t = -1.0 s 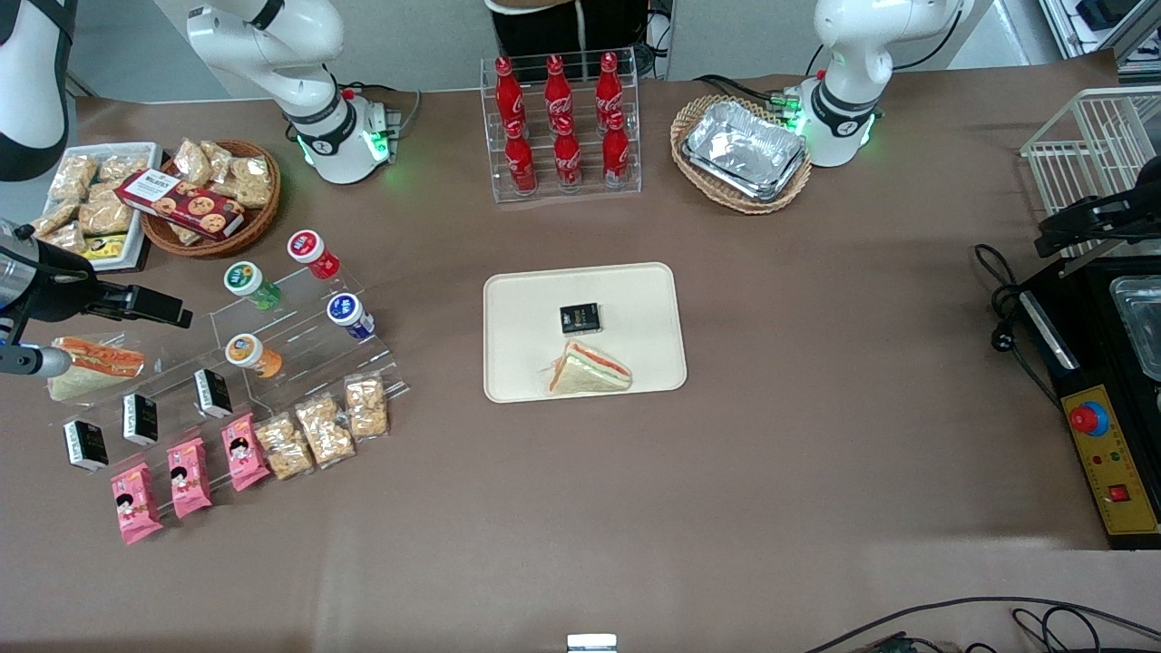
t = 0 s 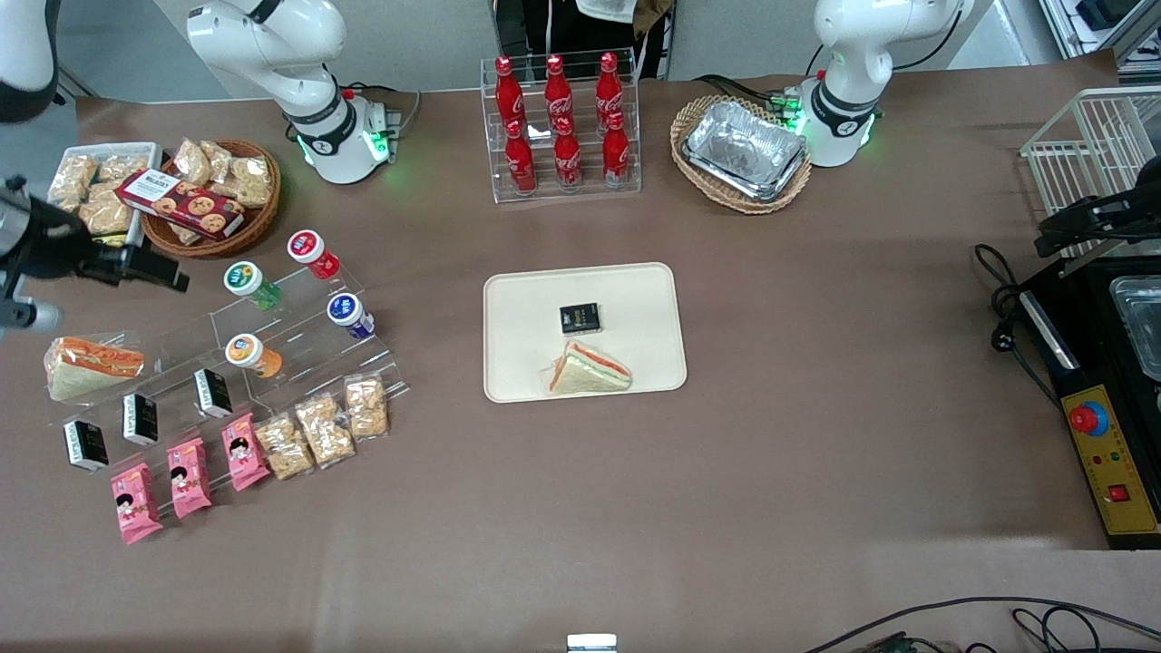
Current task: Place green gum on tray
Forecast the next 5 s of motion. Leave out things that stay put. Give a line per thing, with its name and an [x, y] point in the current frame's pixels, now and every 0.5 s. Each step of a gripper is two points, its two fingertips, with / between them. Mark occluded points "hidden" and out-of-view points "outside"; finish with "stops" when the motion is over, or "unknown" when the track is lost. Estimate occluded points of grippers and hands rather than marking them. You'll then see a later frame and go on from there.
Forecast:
green gum bottle with white lid: [252, 285] [252, 285] [252, 285] [252, 285] [252, 285] [248, 286] [217, 287] [184, 282] [317, 277] [442, 295] [496, 314]
gripper: [125, 278]/[186, 283] [176, 278]/[233, 280] [200, 298]/[253, 293] [214, 297]/[264, 290] [232, 295]/[269, 290] [238, 291]/[267, 287] [200, 292]/[232, 287] [147, 286]/[182, 280] [291, 276]/[326, 273] [435, 293]/[466, 293] [485, 308]/[514, 308]

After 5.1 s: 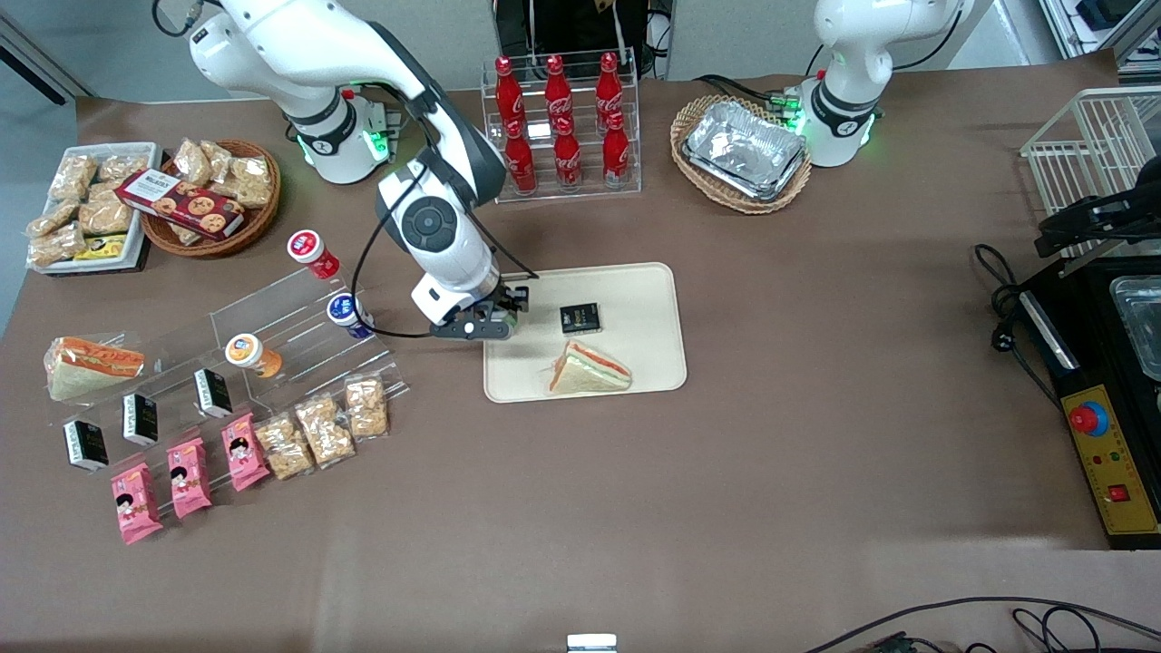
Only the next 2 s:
gripper: [488, 313]/[516, 313] [497, 327]/[525, 327] [485, 332]/[530, 333] [359, 347]/[409, 347] [197, 340]/[253, 343]

